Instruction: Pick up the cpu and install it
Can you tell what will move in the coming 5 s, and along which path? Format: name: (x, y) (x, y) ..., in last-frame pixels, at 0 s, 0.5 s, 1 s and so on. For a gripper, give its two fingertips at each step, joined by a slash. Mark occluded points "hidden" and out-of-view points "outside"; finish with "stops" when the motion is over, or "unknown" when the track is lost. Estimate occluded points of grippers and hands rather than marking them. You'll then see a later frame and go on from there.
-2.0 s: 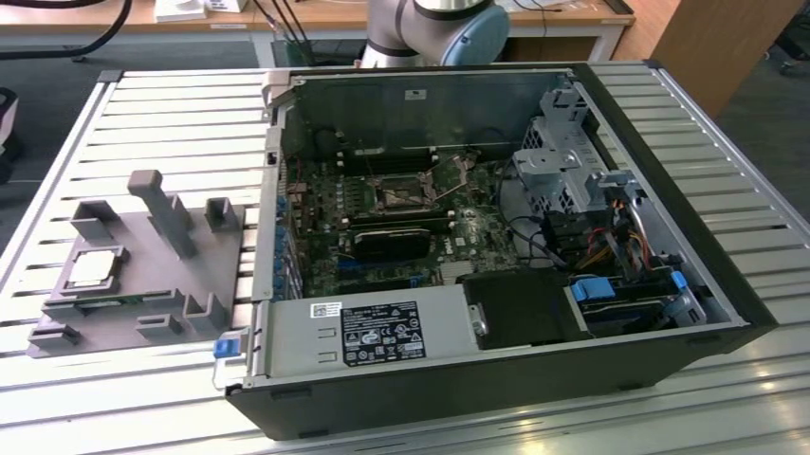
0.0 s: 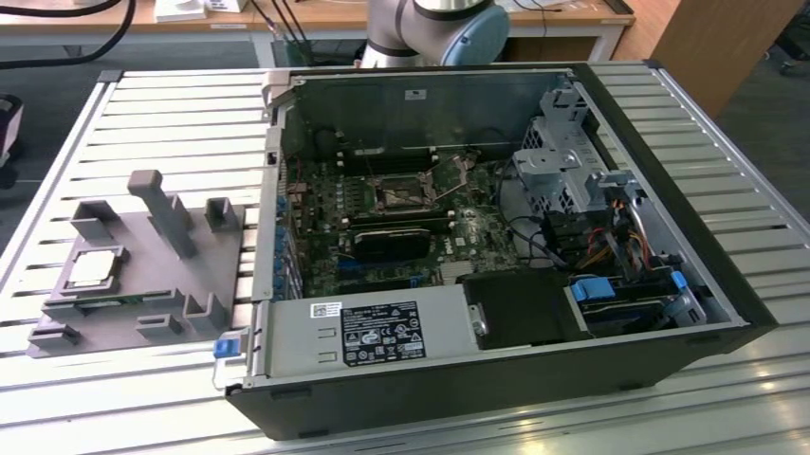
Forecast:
gripper: (30, 206)/(29, 206) (31, 207)/(31, 207) (33, 209)/(32, 209) (37, 212)/(36, 212) (44, 216)/(37, 217) (58, 218)/(28, 219) (68, 220)/(21, 221) (78, 220)/(13, 223) (82, 222)/(13, 225) stops

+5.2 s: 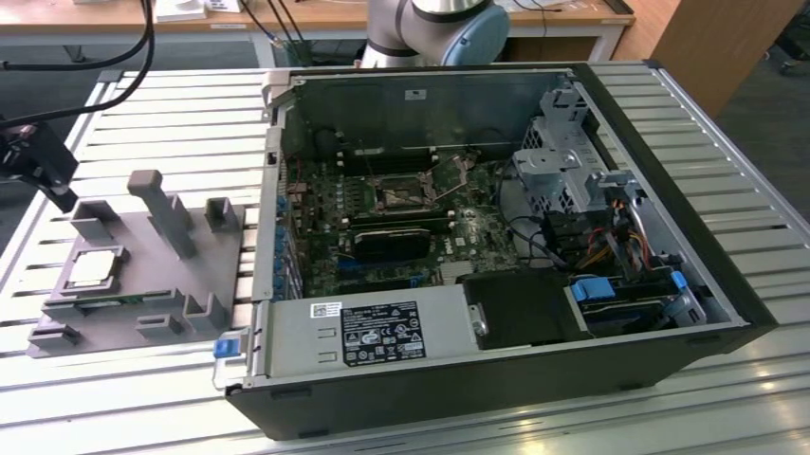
gripper: (85, 226)/(17, 229) (86, 227)/(17, 229) (87, 227)/(18, 230) (87, 228)/(19, 231) (88, 229)/(20, 232) (89, 230)/(21, 233) (92, 230)/(19, 233) (97, 233)/(18, 236) (101, 237)/(23, 242) (105, 241)/(28, 247) (108, 247)/(36, 253)

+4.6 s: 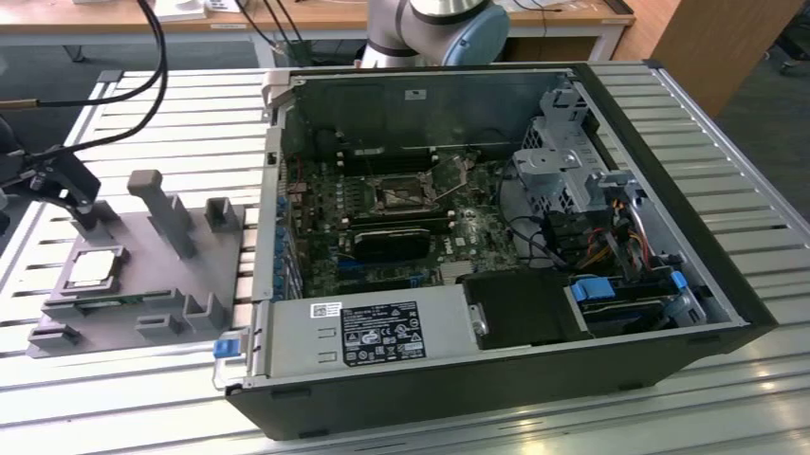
gripper: (106, 242)/(29, 248) (108, 248)/(39, 254) (111, 252)/(44, 260) (112, 256)/(51, 263) (113, 257)/(52, 264) (114, 258)/(53, 265) stops

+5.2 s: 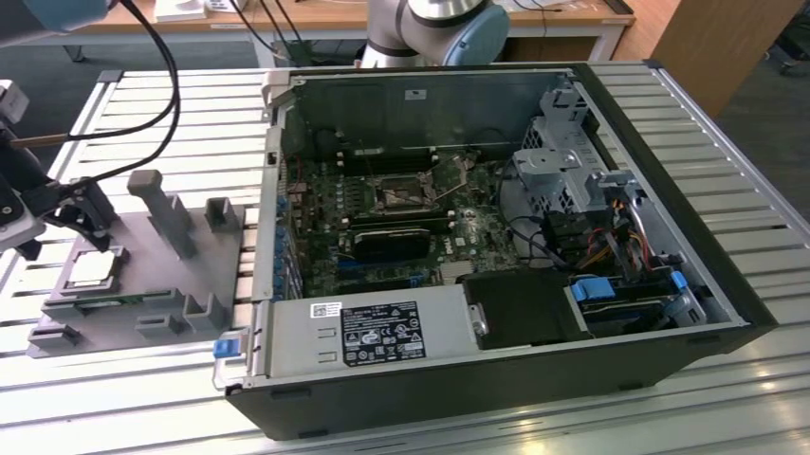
gripper: (118, 261)/(57, 270) (119, 263)/(58, 271) (120, 264)/(60, 273) (122, 266)/(62, 275) (123, 267)/(64, 277) (124, 269)/(65, 277) stops

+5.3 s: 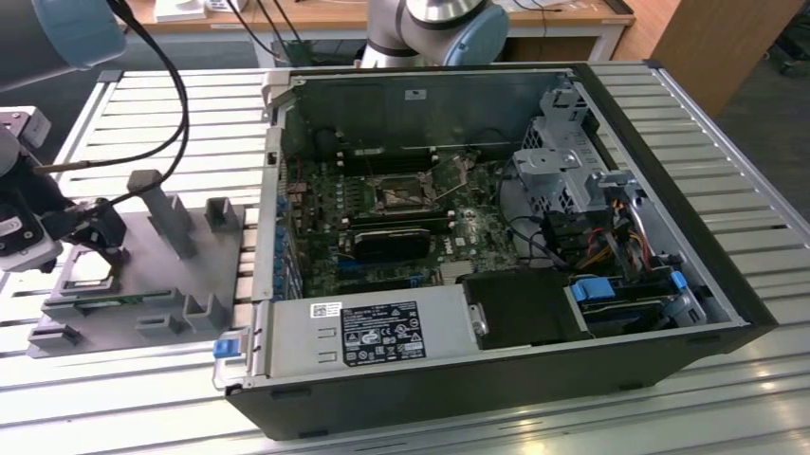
gripper: (129, 275)/(72, 282) (132, 277)/(75, 284) (130, 279)/(80, 284) stops

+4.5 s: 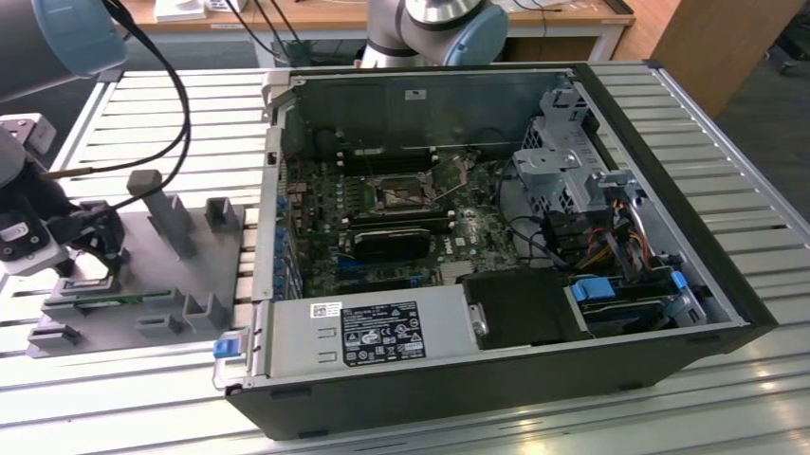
silver square CPU: (91, 267) (90, 267) (90, 266) (90, 266) (87, 263) (83, 259) (80, 257) (77, 255) stops
gripper: (128, 279)/(86, 285) (127, 280)/(85, 285) (127, 280)/(85, 285) (125, 281)/(88, 285) (123, 279)/(87, 284) (120, 276)/(83, 281) (118, 274)/(81, 278) (116, 271)/(79, 276) stops

